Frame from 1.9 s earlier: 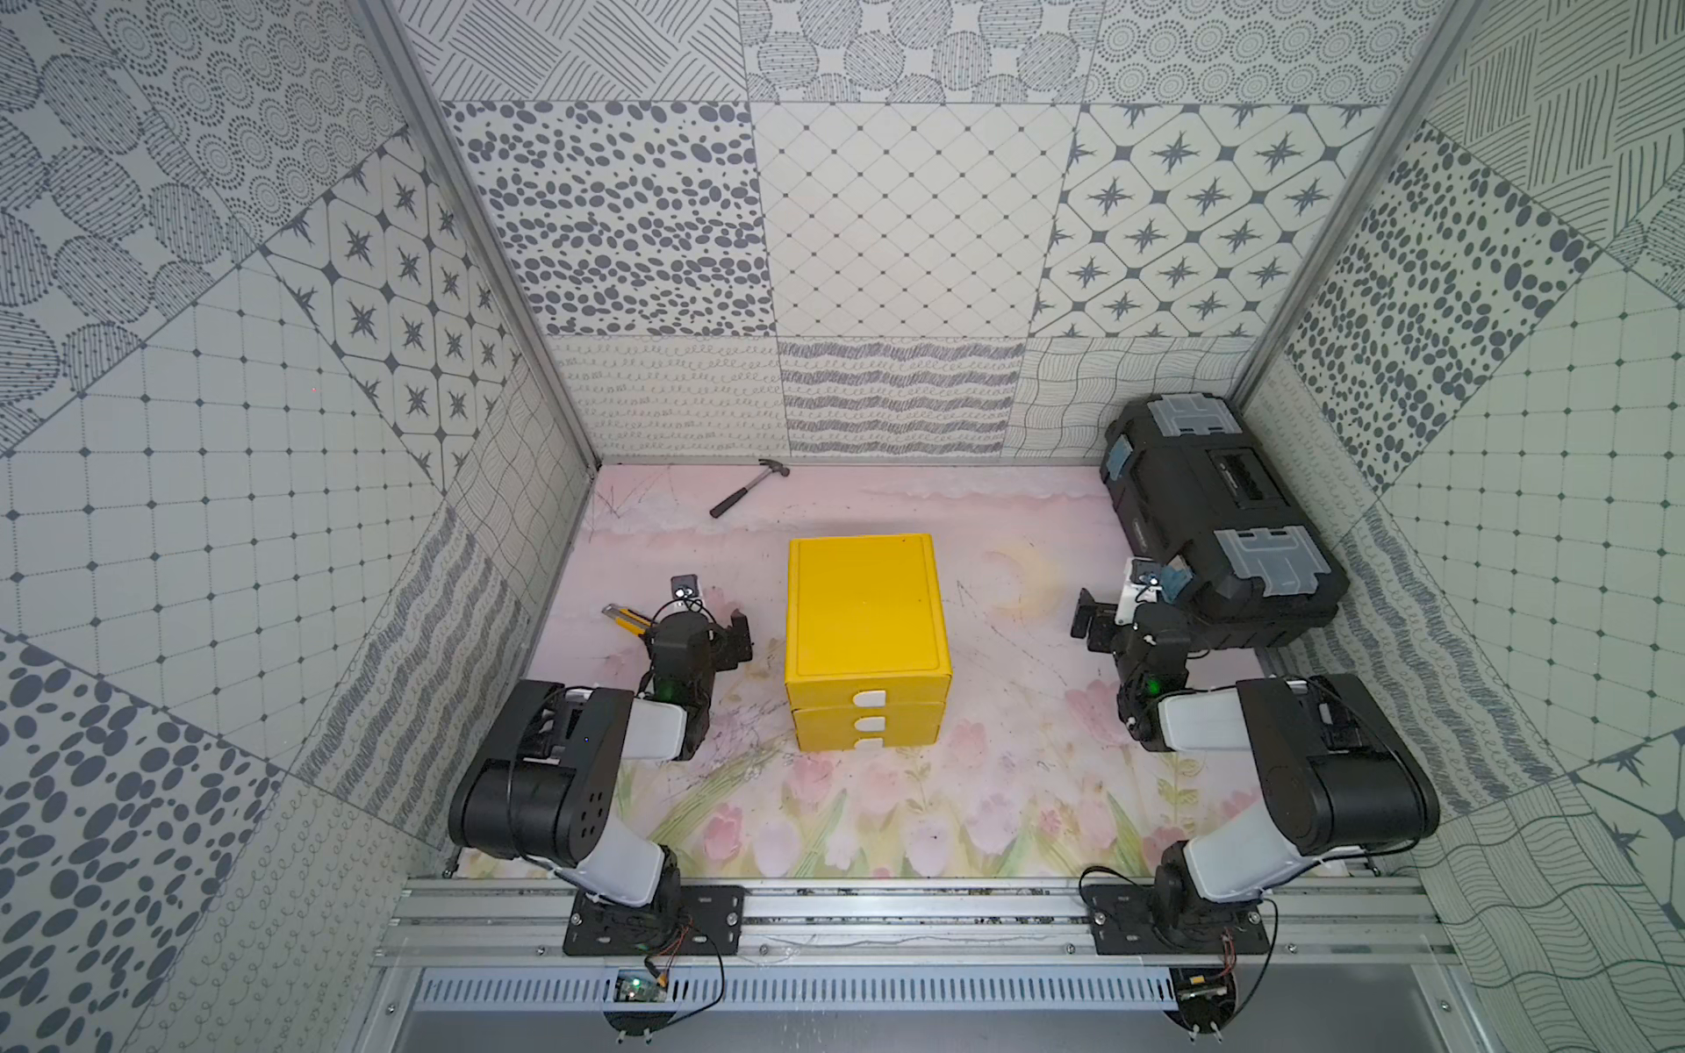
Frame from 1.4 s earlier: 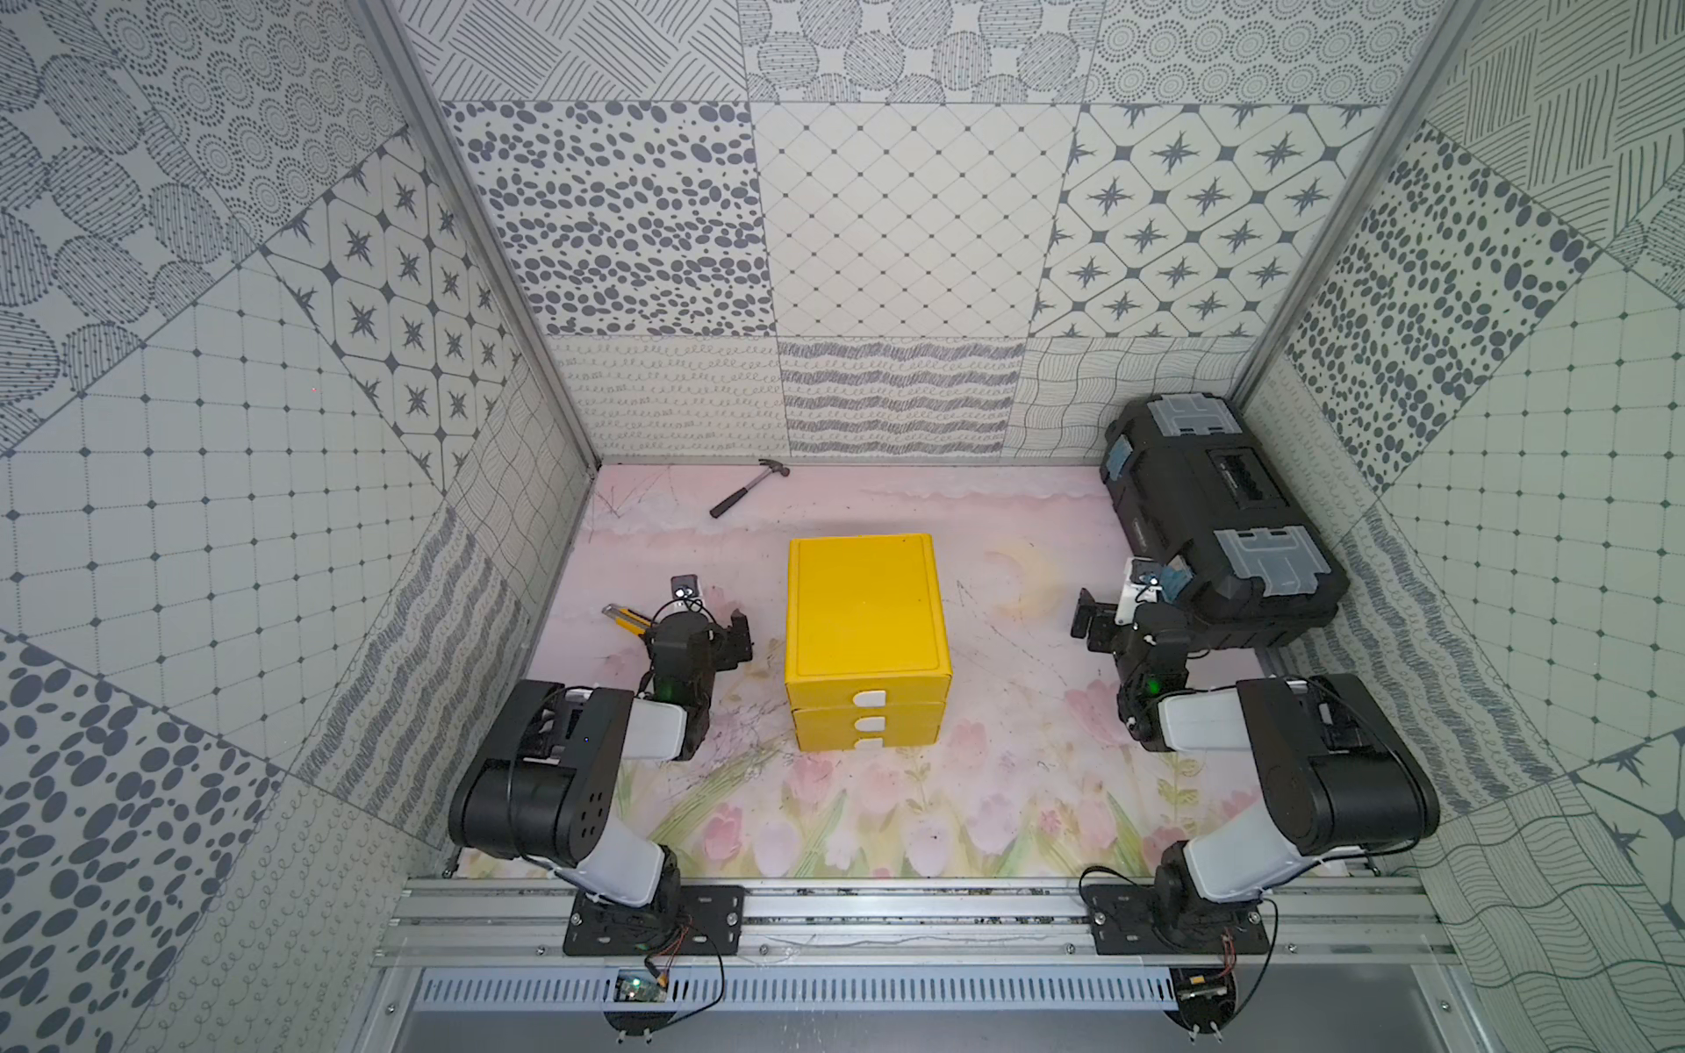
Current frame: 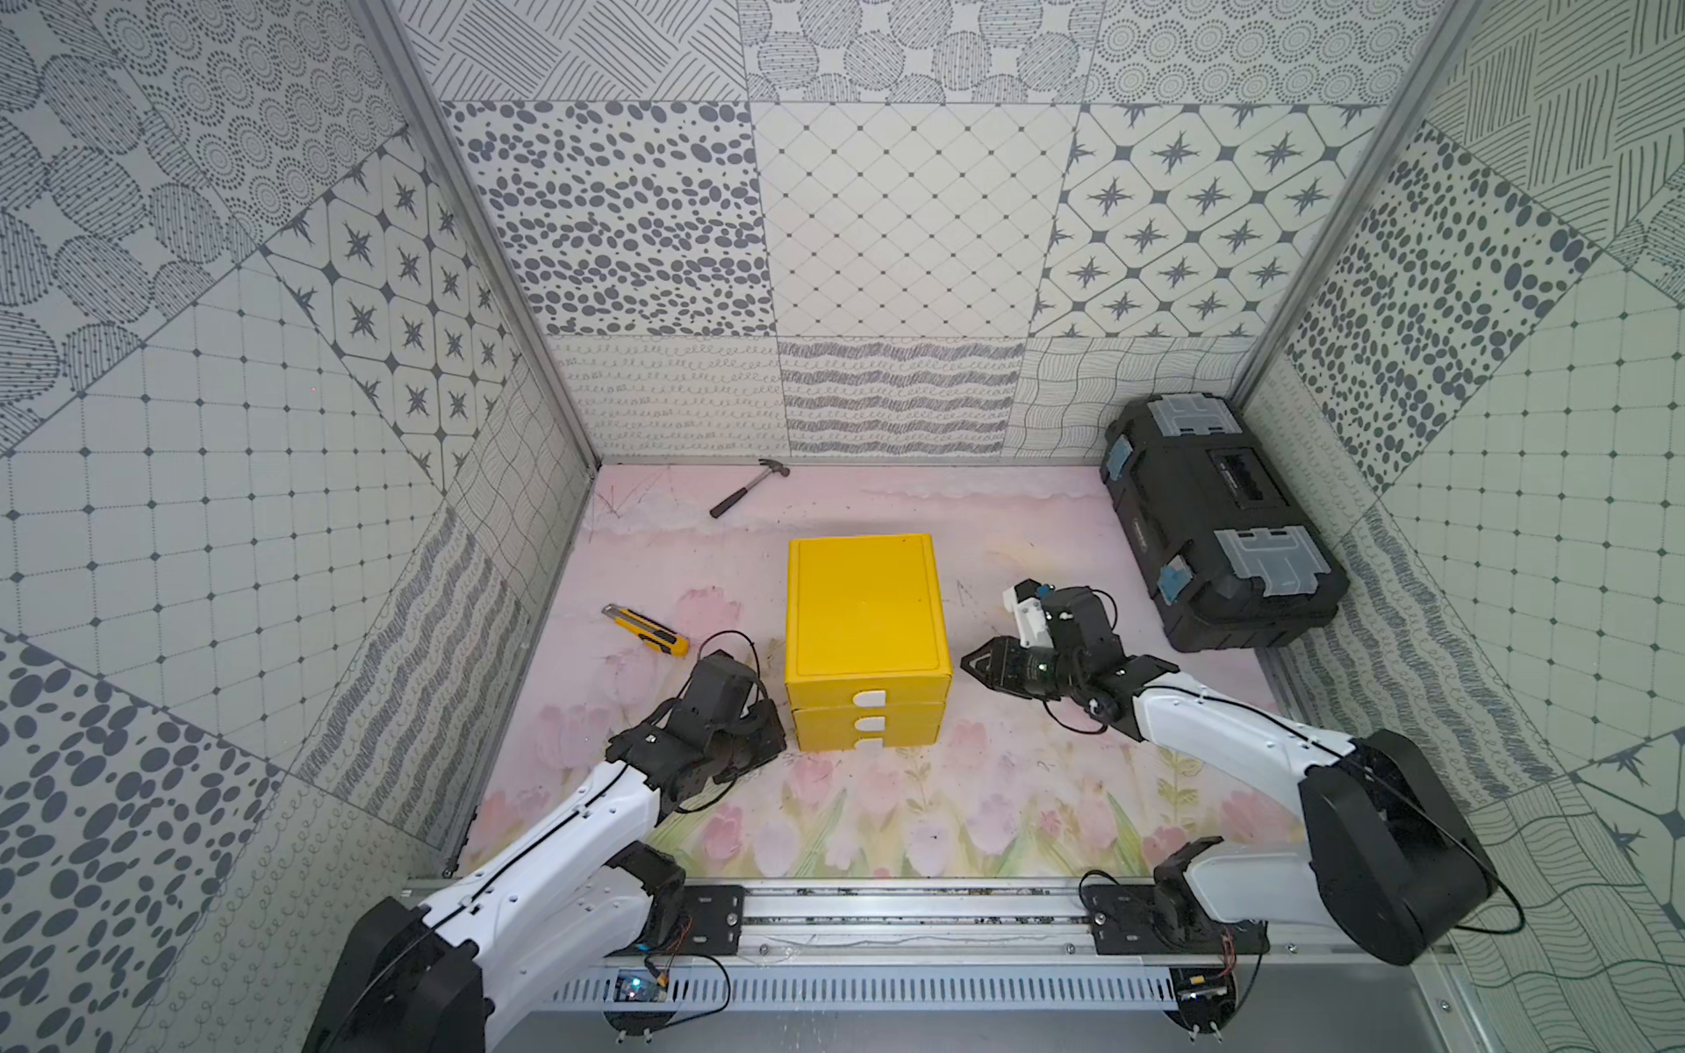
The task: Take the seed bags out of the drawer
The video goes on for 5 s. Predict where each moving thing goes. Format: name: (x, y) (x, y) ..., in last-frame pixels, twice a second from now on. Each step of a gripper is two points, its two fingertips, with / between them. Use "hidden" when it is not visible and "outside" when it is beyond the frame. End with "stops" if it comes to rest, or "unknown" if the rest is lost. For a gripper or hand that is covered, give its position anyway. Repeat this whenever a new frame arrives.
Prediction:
yellow drawer cabinet: (869, 640) (861, 636) (849, 626) (835, 613) (842, 611) (842, 611) (842, 611) (844, 609) (849, 599) (854, 588) (856, 584)
yellow drawer: (869, 632) (861, 628) (849, 616) (835, 600) (845, 595) (845, 595) (845, 595) (846, 593) (851, 582) (856, 570) (858, 566)
left gripper: (785, 742)/(779, 732) (790, 734)/(785, 724) (798, 731)/(792, 720) (806, 729)/(800, 719) (814, 698)/(811, 687) (745, 624)/(740, 611) (738, 605)/(733, 593) (736, 595)/(731, 585) (755, 622)/(750, 612) (774, 650)/(769, 639) (775, 634)/(771, 624)
right gripper: (961, 666)/(964, 658) (941, 634)/(944, 625) (921, 595)/(924, 585) (900, 553)/(903, 542) (979, 584)/(982, 577) (953, 674)/(956, 663) (937, 656)/(940, 647) (925, 638)/(928, 630) (930, 616)/(933, 606) (935, 593)/(938, 583) (956, 585)/(959, 575)

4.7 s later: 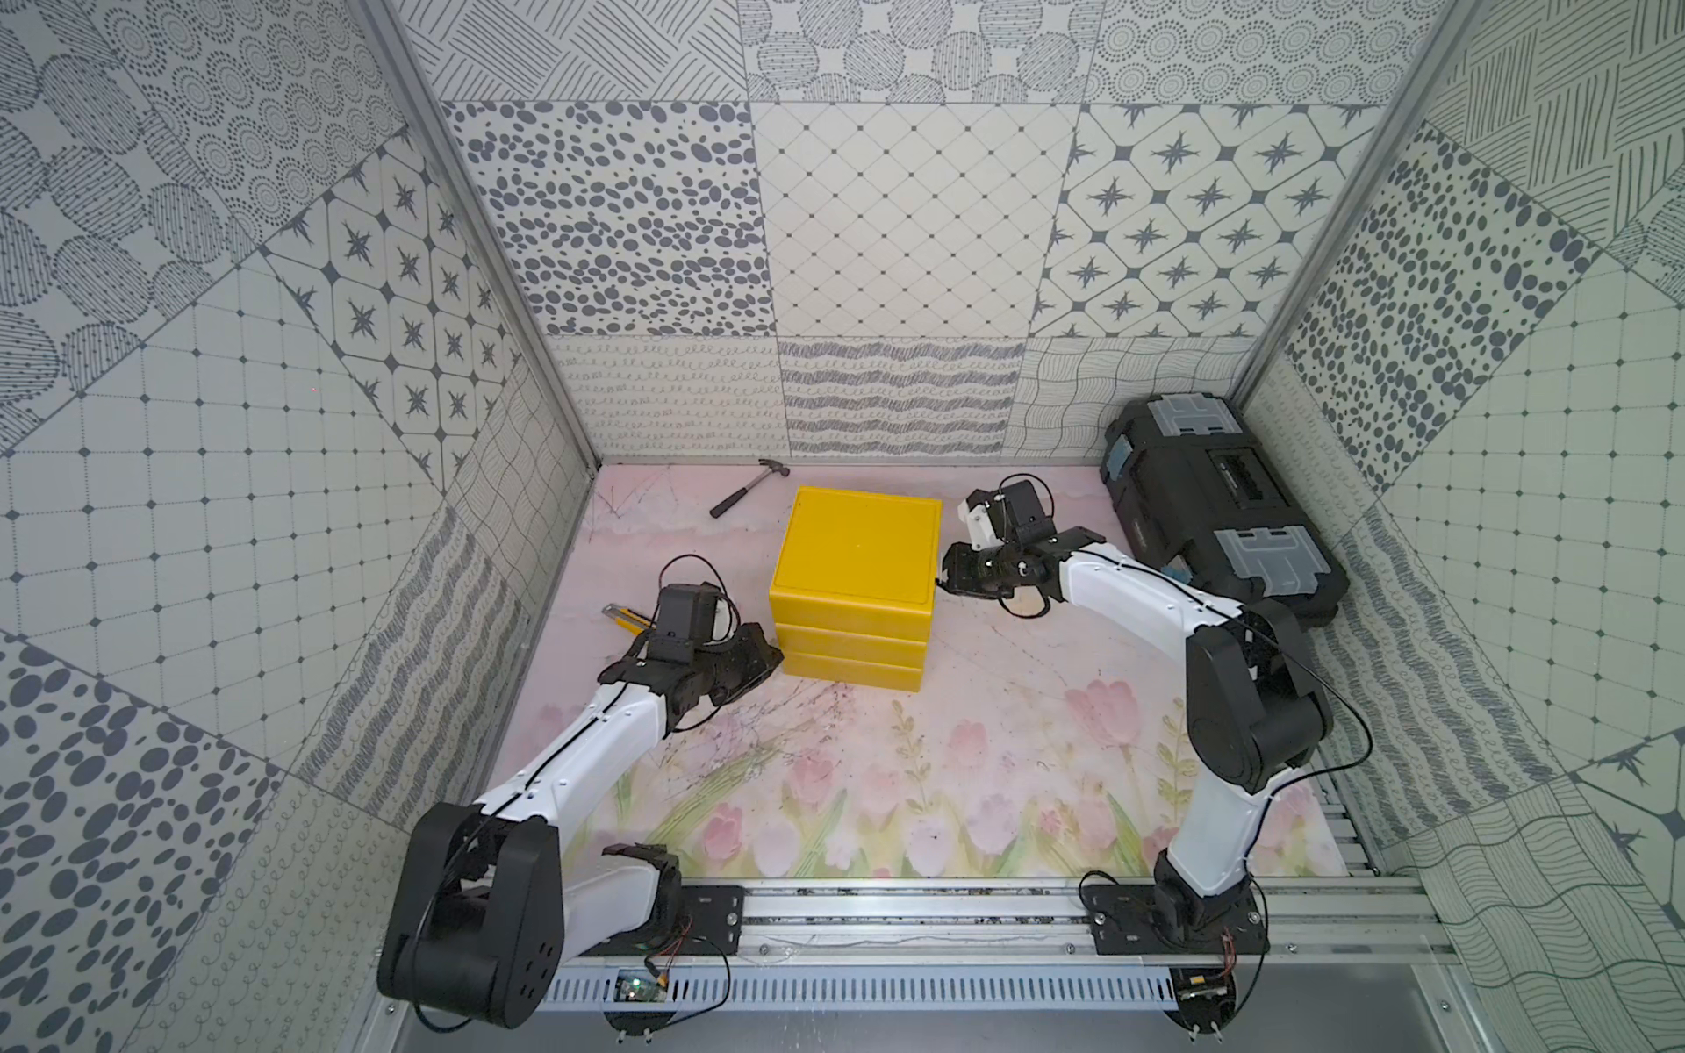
yellow drawer: (858, 566) (858, 566) (858, 566) (858, 566) (858, 566) (858, 566) (858, 566) (880, 566) (927, 568) (958, 569) (964, 570)
white and orange seed bag: hidden hidden hidden hidden hidden hidden hidden (916, 569) (945, 570) (972, 571) (977, 573)
left gripper: (782, 661)/(777, 650) (766, 603)/(763, 592) (779, 566)/(774, 555) (793, 554)/(789, 544) (803, 545)/(800, 534) stops
right gripper: (937, 584)/(940, 574) (972, 587)/(977, 577) (979, 590)/(982, 579) (959, 577)/(963, 565) (942, 564)/(947, 551) (938, 559)/(942, 549) (939, 558)/(942, 550) (960, 558)/(963, 550) (1004, 558)/(1007, 550) (1031, 558)/(1034, 550) (1036, 556)/(1039, 545)

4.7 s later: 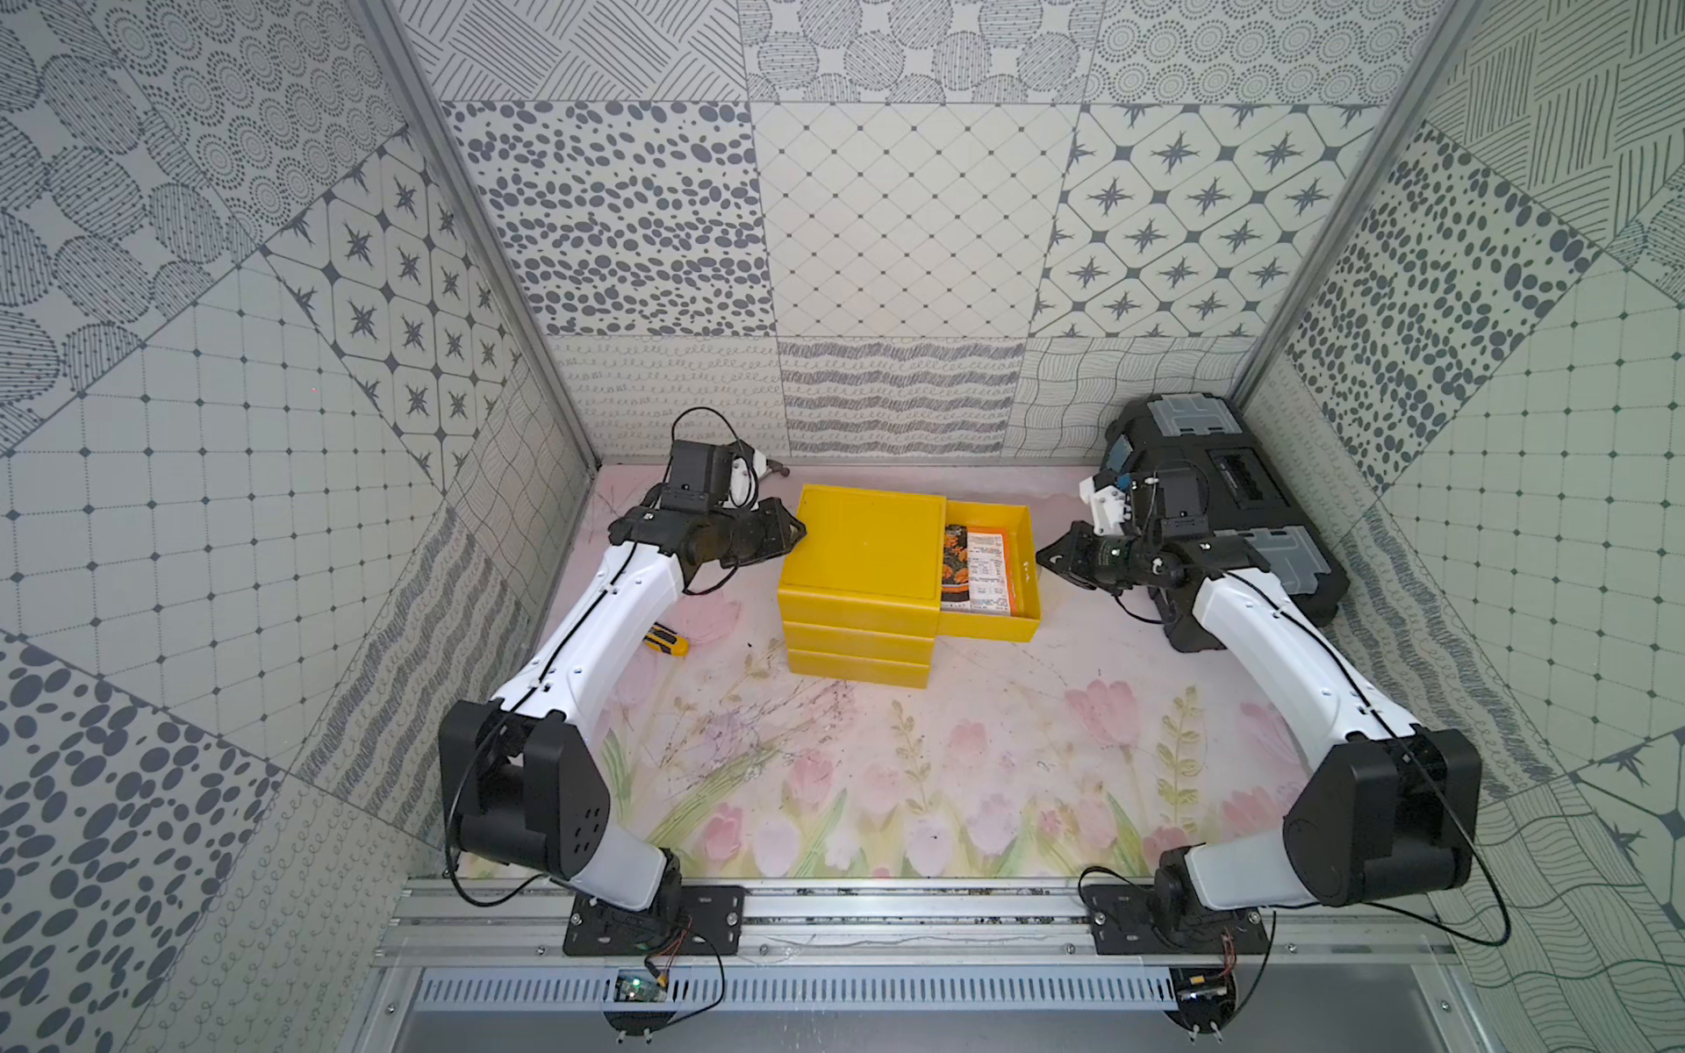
seed bag with orange flowers: (940, 563) (940, 563) (940, 563) (941, 563) (943, 563) (946, 560) (950, 556) (993, 539) (1066, 515) (1089, 566) (1058, 603)
right gripper: (1035, 558)/(1037, 550) (1037, 555)/(1040, 542) (1008, 521)/(1010, 508) (980, 533)/(984, 519) (952, 549)/(957, 533) (959, 543)/(964, 531) (969, 536)/(972, 527) (1021, 512)/(1024, 504) (1103, 486)/(1106, 479) (1115, 542)/(1117, 534) (1077, 575)/(1080, 567)

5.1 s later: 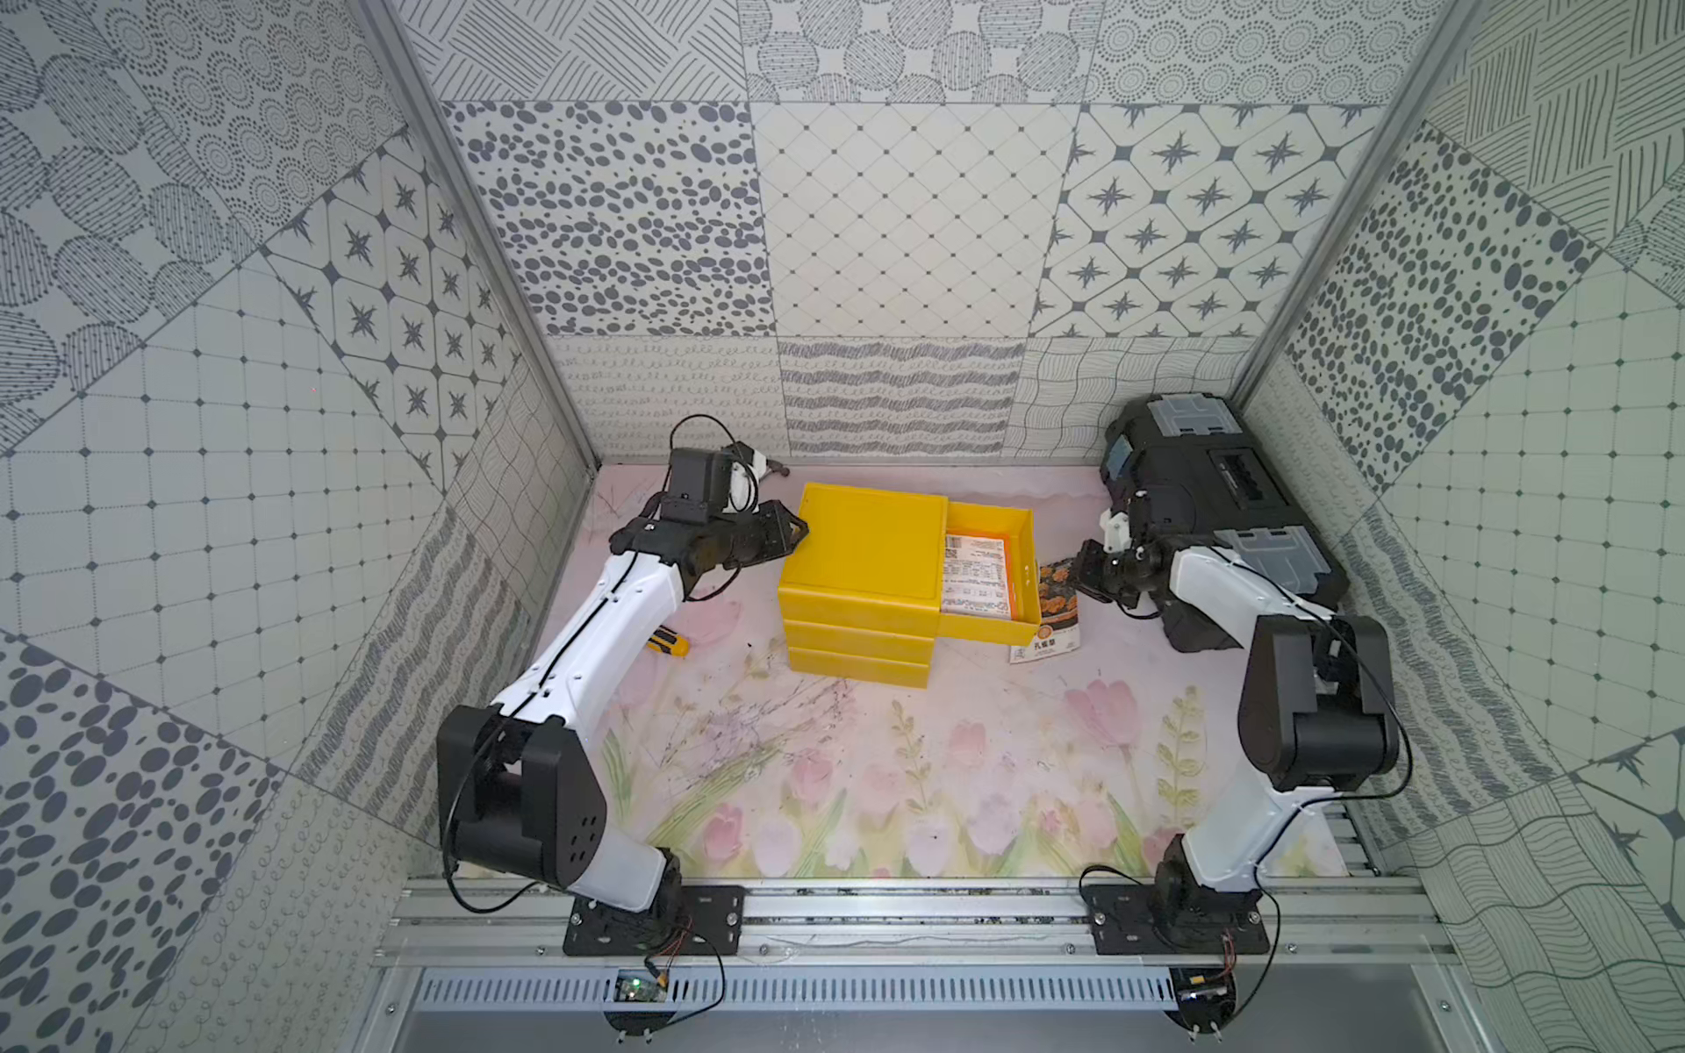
right gripper: (1066, 579)/(1069, 571) (1063, 568)/(1068, 555) (1065, 539)/(1073, 525) (1027, 539)/(1032, 521) (982, 560)/(983, 535) (960, 566)/(961, 541) stops

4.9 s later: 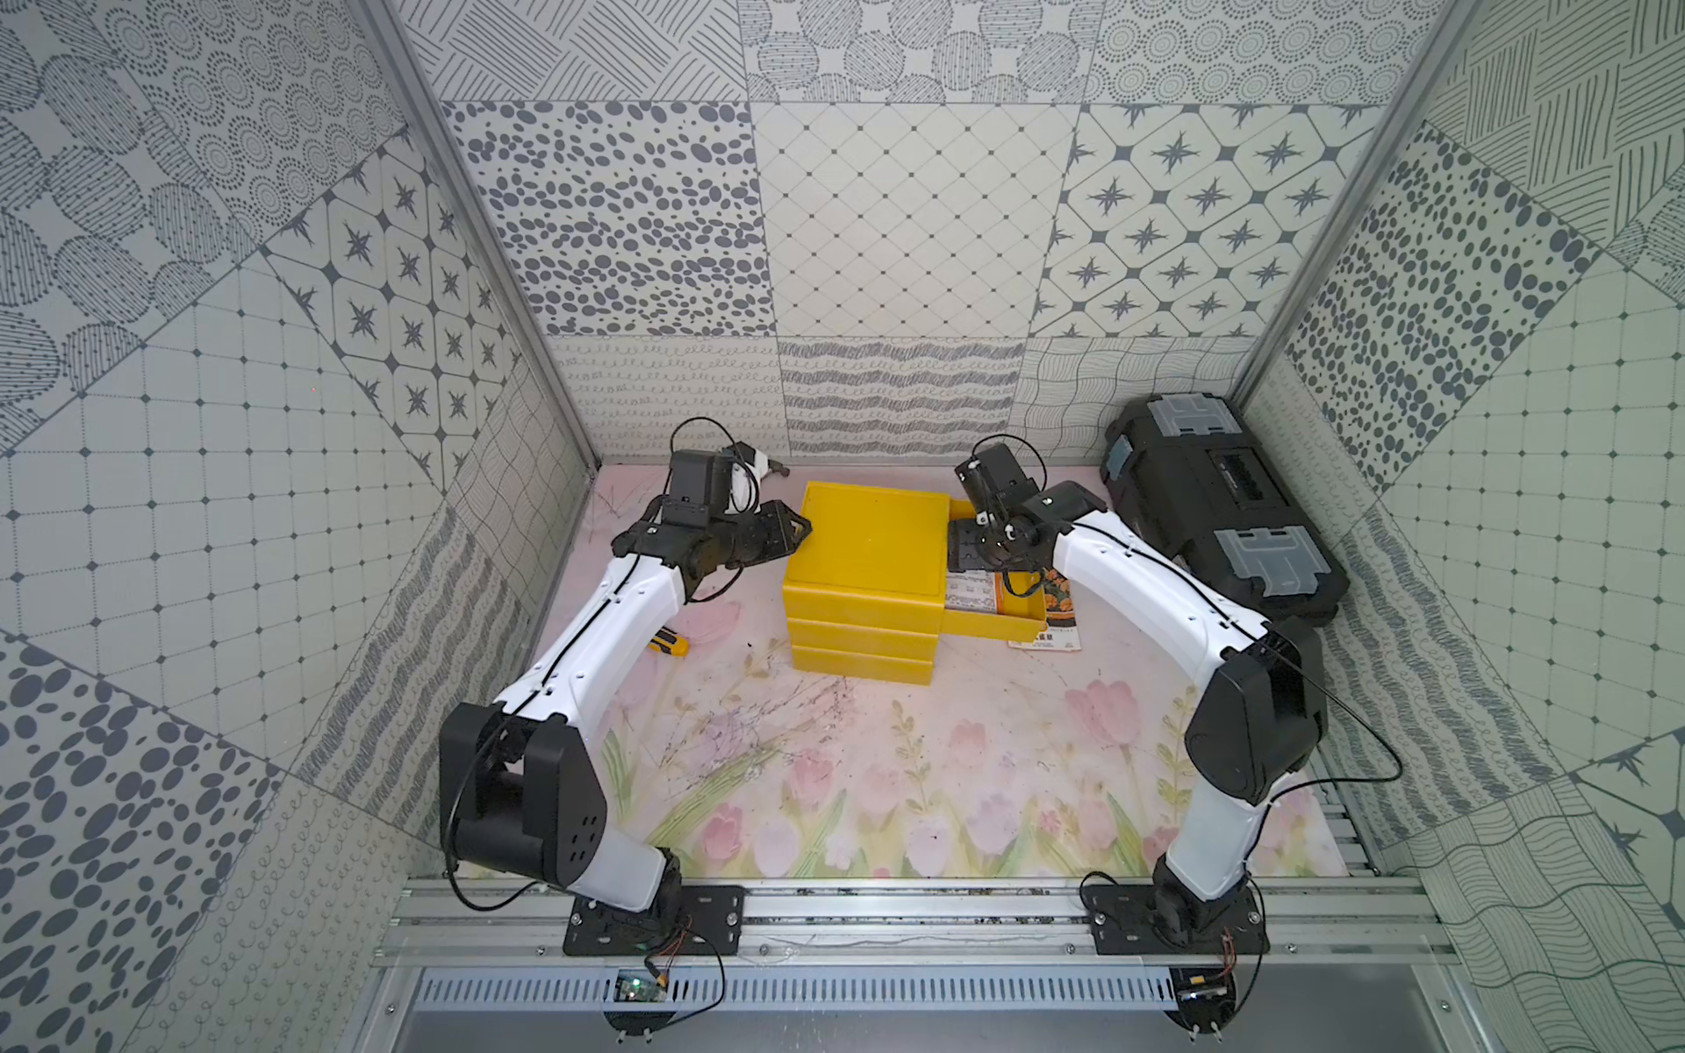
white and orange seed bag: (966, 571) (959, 570) (953, 569) (951, 569) (939, 569) (935, 569) (935, 569) (941, 564) (981, 548) (1030, 529) (1102, 511)
right gripper: (951, 563)/(953, 537) (951, 561)/(954, 537) (951, 559)/(955, 537) (958, 561)/(964, 540) (953, 555)/(958, 536) (952, 552)/(958, 537) (956, 550)/(961, 542) (962, 541)/(965, 534) (1003, 519)/(1006, 511) (1053, 493)/(1056, 485) (1135, 474)/(1137, 466)

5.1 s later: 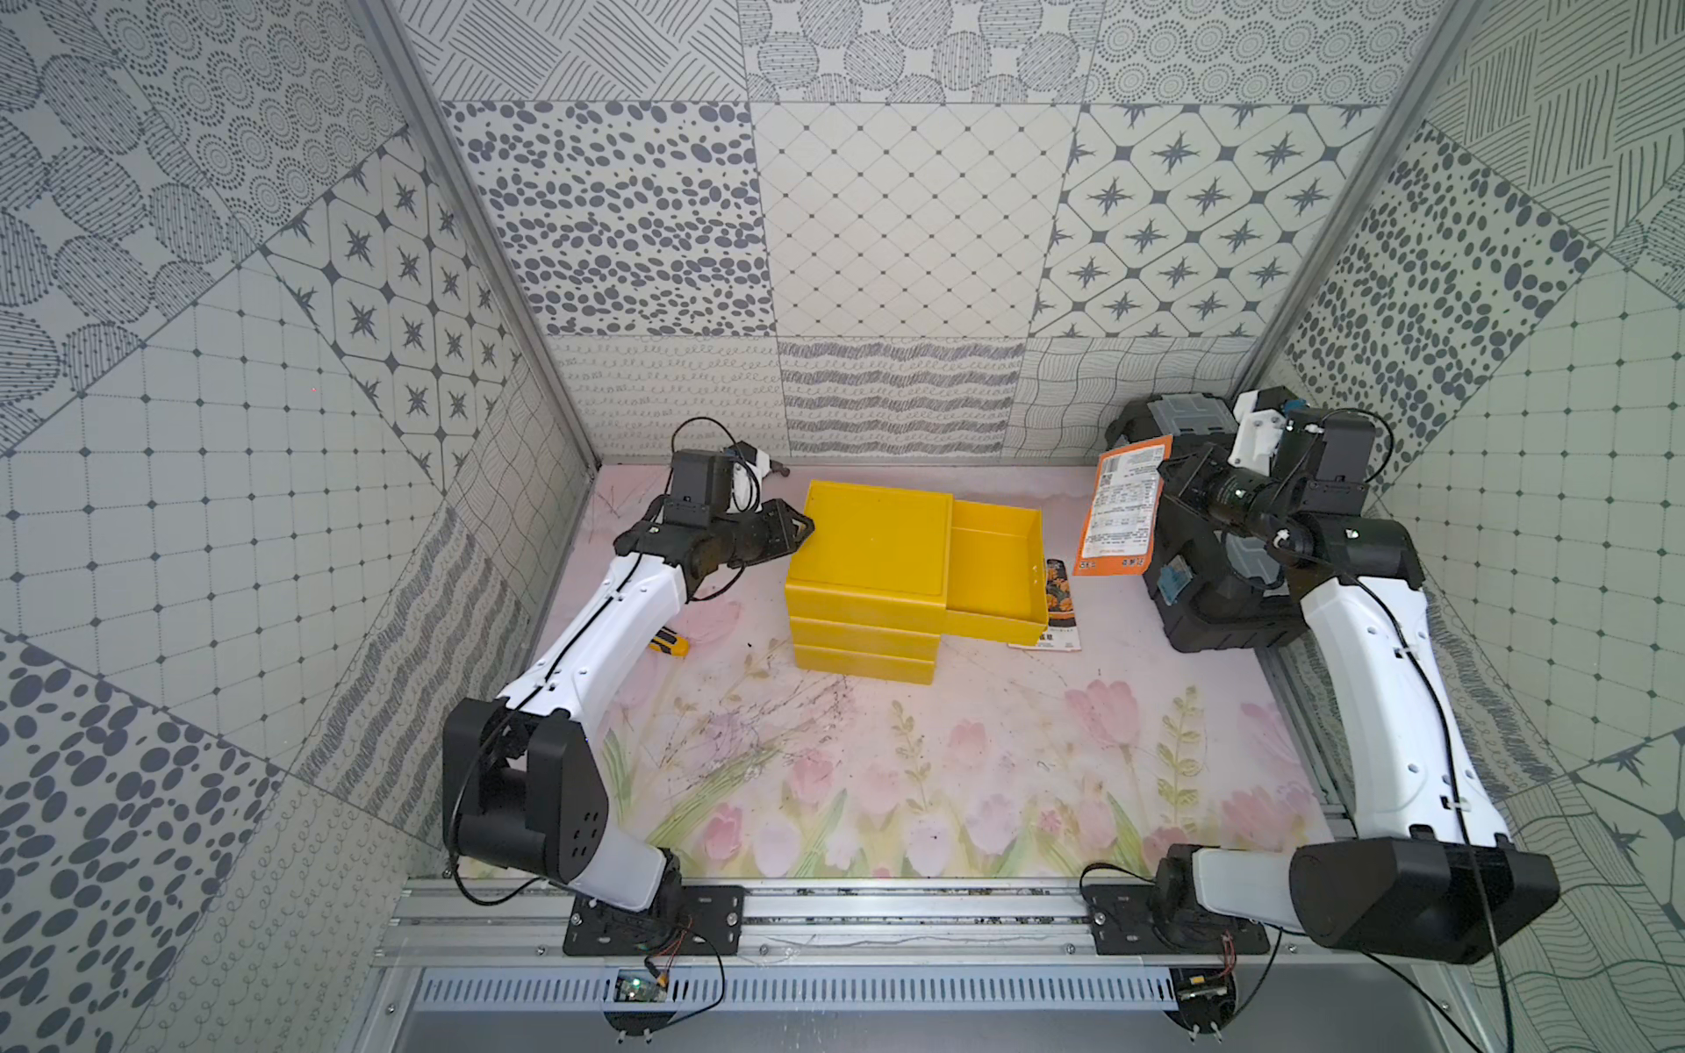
yellow drawer: (972, 571) (972, 571) (972, 571) (972, 571) (968, 571) (962, 571) (928, 567) (883, 563) stops
white and orange seed bag: (1122, 508) (1080, 571) (1054, 600) stops
right gripper: (1158, 471)/(1161, 463) (1103, 530)/(1105, 523) (1066, 557)/(1069, 549) (1067, 562)/(1073, 549) (1059, 567)/(1066, 553) (1041, 568)/(1047, 557) (1007, 571)/(1012, 560) (965, 568)/(970, 557) stops

